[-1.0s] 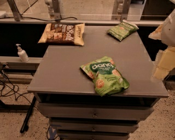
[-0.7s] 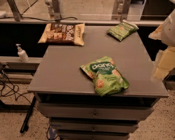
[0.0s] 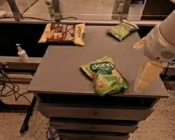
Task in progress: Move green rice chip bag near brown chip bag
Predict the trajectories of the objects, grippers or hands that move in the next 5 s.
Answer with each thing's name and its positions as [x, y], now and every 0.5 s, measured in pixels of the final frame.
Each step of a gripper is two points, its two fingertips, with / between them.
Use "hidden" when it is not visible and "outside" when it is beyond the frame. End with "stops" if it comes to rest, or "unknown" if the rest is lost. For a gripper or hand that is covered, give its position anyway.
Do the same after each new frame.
green Dang rice chip bag: [105, 76] [105, 76] [105, 76] [105, 76] [104, 75] [104, 73] [106, 70] [108, 66] [112, 60] [112, 58] [112, 51]
robot gripper: [138, 91]/[134, 47] [128, 93]/[127, 51] [118, 96]/[119, 56] [111, 97]/[114, 61] [111, 95]/[113, 67] [111, 91]/[113, 71] [112, 85]/[114, 71] [114, 79]/[115, 69] [116, 72]/[118, 63] [116, 69]/[118, 61] [116, 62]/[117, 54]

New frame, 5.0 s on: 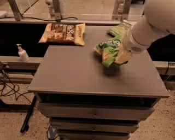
green Dang rice chip bag: [112, 51] [110, 46] [109, 40] [106, 37] [101, 36] [96, 38] [93, 39] [92, 39] [90, 40] stops
robot gripper: [116, 62]/[117, 54] [113, 55]/[114, 48] [111, 48]/[112, 42] [107, 43]/[108, 37] [102, 42]/[103, 36] [96, 43]/[98, 37] [93, 44]/[94, 38] [90, 45]/[92, 39] [88, 46]/[90, 39] [91, 50]/[95, 35] [93, 54]/[100, 32]

